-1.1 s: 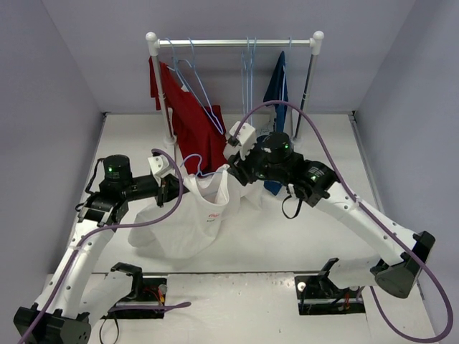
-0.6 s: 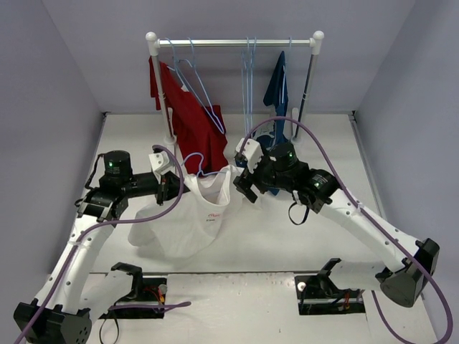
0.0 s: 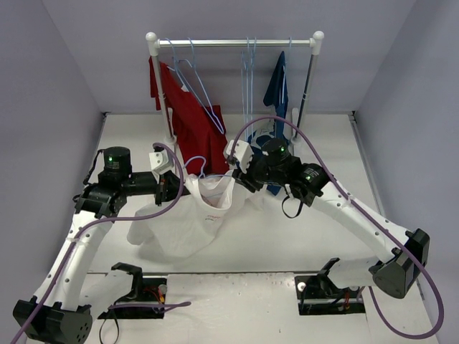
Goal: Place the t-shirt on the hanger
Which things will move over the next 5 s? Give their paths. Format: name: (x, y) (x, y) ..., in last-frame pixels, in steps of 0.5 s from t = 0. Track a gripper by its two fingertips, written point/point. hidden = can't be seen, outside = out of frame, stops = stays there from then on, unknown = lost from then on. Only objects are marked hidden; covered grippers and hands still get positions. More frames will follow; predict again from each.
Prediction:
white printed t-shirt: (194, 214) (192, 214) (196, 214) (215, 218) (216, 212) (218, 181) (232, 183) (254, 221) (254, 220) (249, 209) (243, 199)
light blue hanger: (204, 178) (202, 177) (201, 177) (207, 173) (205, 162) (206, 114) (220, 113) (235, 168) (248, 164) (251, 142) (246, 123)
robot's left gripper: (191, 190)/(191, 190) (190, 188)/(190, 188) (190, 189)/(190, 189) (176, 179)/(178, 182) (143, 153)/(151, 160) (51, 135)/(81, 138) (73, 143)/(100, 146) (91, 164)/(115, 166) (102, 172)/(124, 174) (111, 181)/(131, 182) (115, 189)/(134, 189)
robot's right gripper: (236, 179)/(239, 173) (232, 184)/(232, 182) (228, 186)/(228, 186) (237, 181)/(237, 181) (241, 174)/(241, 174) (244, 111)/(244, 111) (260, 138)/(260, 138) (269, 187)/(269, 187) (278, 178)/(278, 178) (276, 153)/(276, 153) (268, 135)/(268, 135)

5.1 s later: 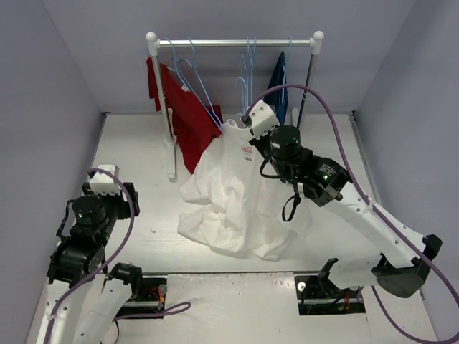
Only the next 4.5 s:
white printed t-shirt: (242, 197) (239, 176) (238, 159) (238, 156) (234, 156) (229, 153) stops
light blue hanger: (245, 119) (250, 89) (253, 72) (251, 74) (241, 76) (228, 77) (229, 83) stops
robot's left gripper: (116, 191)/(135, 191) (117, 196)/(136, 195) (117, 195)/(136, 195) (117, 196)/(136, 195) (116, 196)/(135, 195) (116, 196)/(135, 195) (113, 196)/(136, 195) (89, 191)/(118, 188) (92, 205)/(123, 202) (100, 208)/(131, 205)
robot's right gripper: (265, 132)/(265, 132) (266, 108)/(266, 108) (267, 90)/(267, 90) (265, 98)/(265, 98) (244, 90)/(244, 90) (236, 89)/(236, 89) (231, 100)/(253, 92) (308, 128)/(343, 126) (338, 182)/(369, 186) (335, 183)/(365, 188)

